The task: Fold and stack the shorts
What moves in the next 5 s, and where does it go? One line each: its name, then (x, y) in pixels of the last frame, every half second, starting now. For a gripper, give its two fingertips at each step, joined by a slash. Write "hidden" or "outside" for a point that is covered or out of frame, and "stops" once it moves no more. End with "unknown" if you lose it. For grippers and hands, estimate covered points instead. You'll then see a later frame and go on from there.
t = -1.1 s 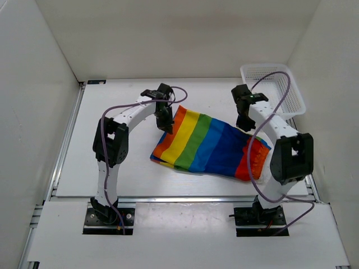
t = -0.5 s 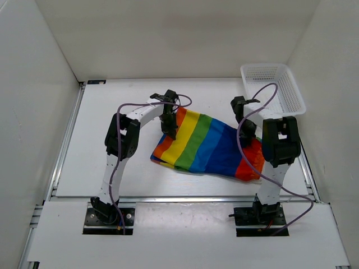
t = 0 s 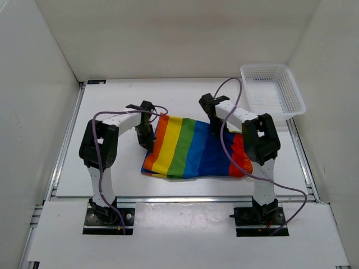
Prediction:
rainbow striped shorts: (196, 149) (196, 149) (192, 148) (186, 147) (182, 147) (188, 143) (188, 136) (179, 137) (173, 138) stops
robot's left gripper: (152, 151)/(152, 151) (152, 132)/(152, 132) (165, 142)/(165, 142) (154, 141)/(154, 141) (154, 141)/(154, 141) (156, 141)/(156, 141) (147, 140)/(147, 140) (148, 140)/(148, 140) (148, 140)/(148, 140) (145, 135)/(146, 135) (156, 134)/(166, 131)
robot's right gripper: (223, 137)/(223, 137) (250, 123)/(267, 132) (248, 152)/(262, 165) (236, 153)/(249, 164) (228, 157)/(230, 159) (239, 142)/(239, 142) (226, 121)/(226, 121) (198, 114)/(198, 114) (146, 112)/(161, 113) (187, 123)/(191, 123) (208, 130)/(215, 131)

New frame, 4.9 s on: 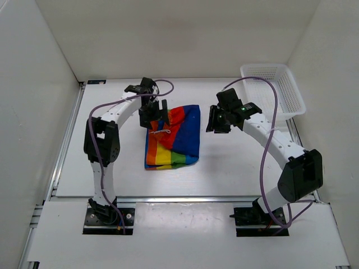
rainbow striped shorts: (173, 138) (172, 137) (159, 142) (149, 145) (157, 136) (164, 133) (165, 133) (165, 133) (173, 134) (186, 139) (194, 142)
robot's left gripper: (153, 129)/(168, 125) (160, 129)/(160, 129) (142, 132)/(142, 132) (137, 132)/(137, 132) (145, 123)/(145, 123) (148, 126)/(148, 126) (151, 134)/(151, 134) (146, 127)/(153, 125) (141, 126)/(146, 124) (153, 137)/(153, 137) (156, 139)/(156, 139)
robot's right gripper: (207, 130)/(214, 131) (213, 128)/(220, 130) (203, 129)/(218, 133) (165, 140)/(177, 142) (173, 136)/(173, 136) (181, 128)/(195, 131) (188, 136)/(198, 137) (176, 119)/(188, 120) (193, 127)/(193, 127) (207, 133)/(207, 133) (211, 143)/(221, 144)

